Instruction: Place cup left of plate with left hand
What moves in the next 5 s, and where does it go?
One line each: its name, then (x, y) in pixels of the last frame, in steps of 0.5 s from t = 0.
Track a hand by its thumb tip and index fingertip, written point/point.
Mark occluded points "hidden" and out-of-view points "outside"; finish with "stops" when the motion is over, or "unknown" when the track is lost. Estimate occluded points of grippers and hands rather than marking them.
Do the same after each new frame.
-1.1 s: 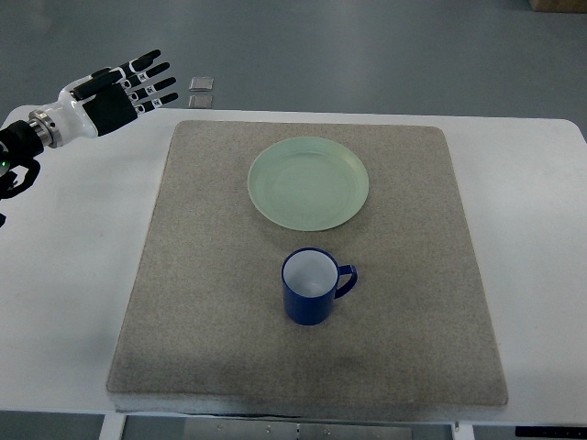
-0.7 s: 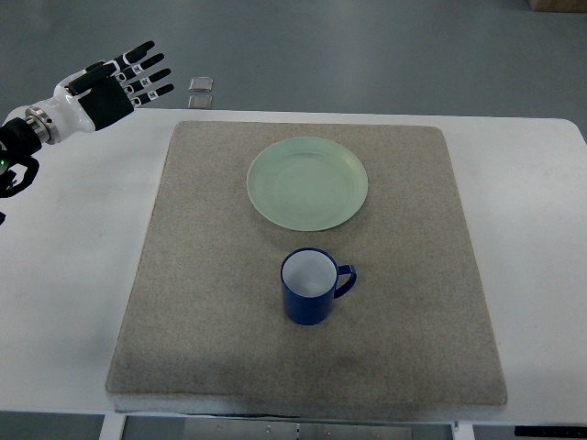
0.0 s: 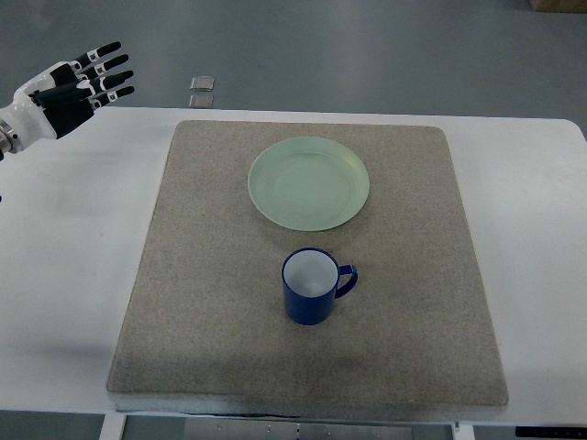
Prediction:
blue mug with white interior: (312, 286) (312, 286) (312, 286) (312, 286) (312, 286) (312, 286) (312, 286) (312, 287) (310, 287) (290, 253) (219, 151)
black and white robot hand: (123, 79)/(119, 44) (157, 177)/(167, 117) (208, 261)/(235, 186) (236, 278)/(266, 202) (263, 295)/(297, 219) (291, 311)/(327, 236) (300, 315)/(337, 240) (305, 312)/(340, 251) (306, 308)/(338, 258) (287, 270)/(317, 220) (219, 162)/(235, 111)

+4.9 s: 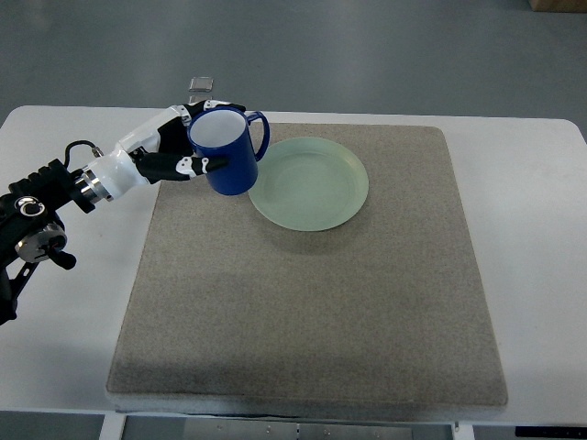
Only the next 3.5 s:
blue mug with white interior: (227, 149) (188, 155) (181, 169) stops
black and white robot hand: (226, 162)/(245, 109) (193, 161)/(199, 116) (189, 173)/(191, 132) (189, 177)/(186, 129) (179, 163)/(172, 110) (158, 122)/(157, 85) (137, 81)/(142, 60) (125, 58)/(134, 45)

